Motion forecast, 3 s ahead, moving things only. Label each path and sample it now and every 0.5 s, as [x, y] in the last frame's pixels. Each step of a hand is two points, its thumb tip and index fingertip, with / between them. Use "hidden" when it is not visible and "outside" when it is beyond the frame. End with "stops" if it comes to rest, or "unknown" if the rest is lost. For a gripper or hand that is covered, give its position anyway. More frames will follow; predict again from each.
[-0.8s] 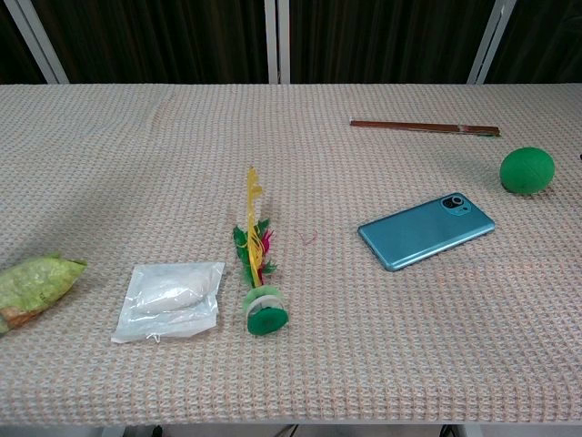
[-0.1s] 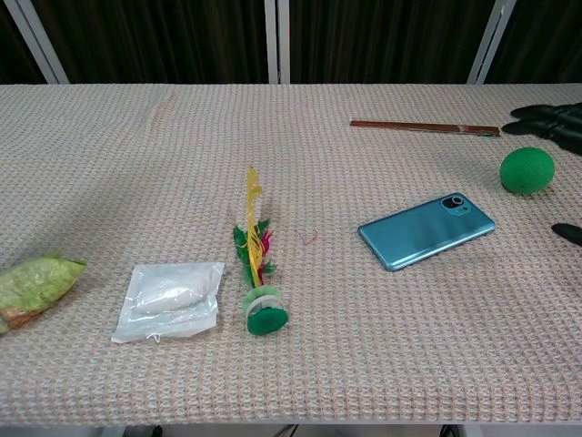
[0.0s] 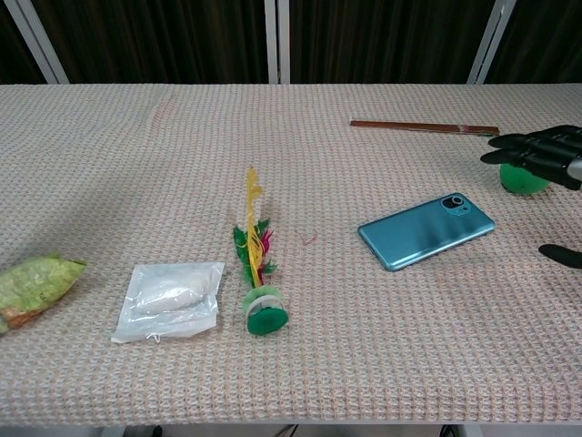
teal smartphone: [426, 231] [426, 231] [426, 231] [425, 230] [417, 216] [393, 192] [377, 177]
right robot hand: [541, 249]/[483, 158] [456, 267]/[390, 195] [446, 264]/[395, 211] [434, 256]/[394, 215] [423, 231]/[387, 211] [403, 197]/[382, 177] [389, 176]/[380, 152]

